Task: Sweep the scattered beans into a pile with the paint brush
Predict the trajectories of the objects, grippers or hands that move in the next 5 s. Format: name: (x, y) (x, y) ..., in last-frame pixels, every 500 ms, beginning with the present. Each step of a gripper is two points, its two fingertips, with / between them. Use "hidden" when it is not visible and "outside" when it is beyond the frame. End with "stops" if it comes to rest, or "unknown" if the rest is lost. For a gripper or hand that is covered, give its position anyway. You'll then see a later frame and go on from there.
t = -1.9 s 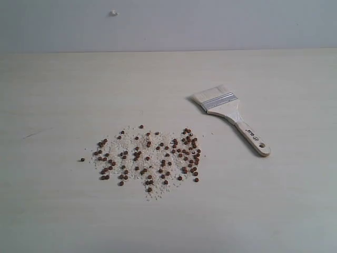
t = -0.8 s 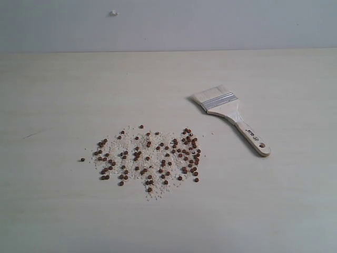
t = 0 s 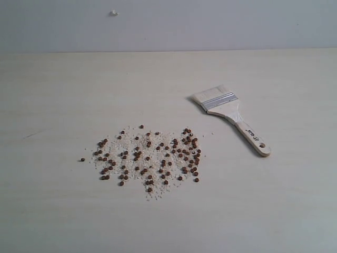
wooden paint brush: (230, 115) (230, 115) (230, 115) (230, 115) (230, 115) (230, 115) (230, 115) (230, 116) (229, 116) (229, 110) (230, 102)
robot's right gripper: outside outside outside outside (286, 76)/(287, 76) (230, 117)/(251, 106) (228, 123)/(249, 113) (226, 127)/(247, 117) (231, 126)/(242, 121) (230, 118)/(241, 112) (231, 109)/(242, 103)

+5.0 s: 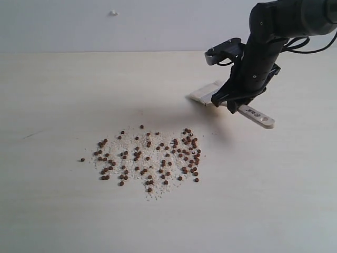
wooden paint brush: (230, 102) (223, 87) (217, 72) (211, 64) (208, 65) (202, 65) (192, 68) (178, 60) (164, 49) (161, 45) (166, 46)
robot's left gripper: outside outside/(101, 44) (164, 40)/(168, 76) (190, 38)/(190, 74) (189, 45)/(187, 80) (188, 54)/(187, 71) (174, 70)/(174, 78) (157, 51)/(159, 56) (152, 60)/(153, 64) (162, 65)/(163, 70) (167, 65)/(168, 70)
robot's right gripper: (231, 109)/(242, 103) (230, 102)/(242, 97) (217, 78)/(229, 74) (206, 69)/(219, 67) (204, 71)/(217, 69) (200, 70)/(212, 69) outside (213, 11)/(232, 5) outside outside outside

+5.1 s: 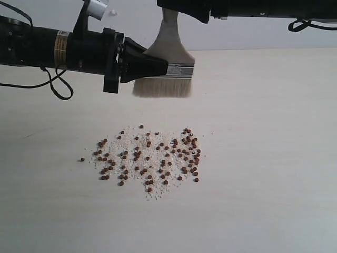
wooden paint brush: (167, 46) (166, 47) (200, 47) (234, 47) (264, 59) (243, 45) (250, 61) (251, 93) (229, 116) hidden hidden
robot's left gripper: (167, 65)/(168, 70) (167, 65)/(168, 70) (144, 21)/(152, 32) (70, 20)/(70, 20) outside outside outside outside stops
robot's right gripper: outside outside outside outside (245, 21)/(252, 17) (223, 4)/(230, 0) (234, 27)/(241, 23) (243, 69)/(250, 66) (201, 92)/(207, 89) (160, 80)/(166, 78) (186, 54)/(193, 51)

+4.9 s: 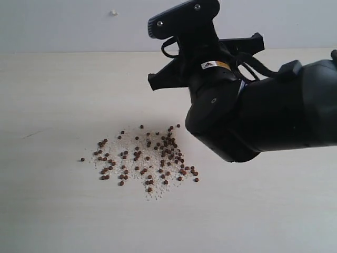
wooden paint brush: hidden (176, 108) hidden hidden hidden (173, 119) (176, 98) (154, 108) (240, 95) hidden hidden
brown beans and white grains: (144, 159) (144, 159) (144, 159) (141, 160) (138, 160) (135, 161) stops
robot's right gripper: (192, 47)/(199, 44) (164, 82)/(169, 79) (172, 75)/(177, 72) (222, 100)/(227, 97) (161, 96)/(168, 95) (177, 75)/(184, 74) (169, 74)/(174, 71) (142, 77)/(148, 75) (221, 59)/(228, 57) (186, 123)/(193, 121) (175, 125)/(183, 125)

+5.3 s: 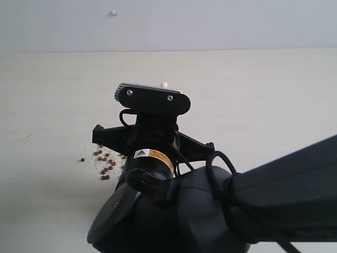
wooden paint brush: (163, 150) (133, 152) (102, 154) (100, 171) (119, 167) (123, 145) (109, 120) (74, 113) (88, 119) (104, 117) (105, 111)
robot's right gripper: (154, 119)/(161, 120) (106, 64)/(115, 61) (27, 158)/(31, 146) (73, 154)/(77, 146) (87, 150)/(91, 144) (108, 103)/(112, 99) (93, 85)/(96, 81) (70, 55)/(77, 56) (85, 85)/(91, 86) (127, 80)/(133, 80) (100, 76)/(107, 76)

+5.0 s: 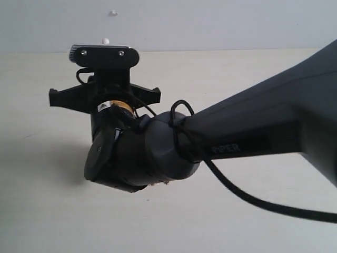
wooden paint brush: (105, 111) (87, 140) (108, 124) (124, 124) (147, 140) (171, 169) (163, 149) (158, 126) (141, 137) (130, 146) (138, 150)
brown beans and white grains: (138, 157) (140, 157) (144, 157) (146, 157) (147, 157) (145, 157) (143, 157) (143, 157) (145, 155) (146, 154) (146, 153)
robot's right gripper: (100, 76)/(107, 76) (77, 106)/(84, 105) (105, 90)/(112, 88) (77, 77)/(84, 72) (103, 126)/(105, 117) (135, 148)/(135, 143) (127, 129)/(127, 124) (121, 102)/(122, 98) (66, 121)/(68, 115) (89, 117)/(93, 112) (109, 114)/(113, 110)

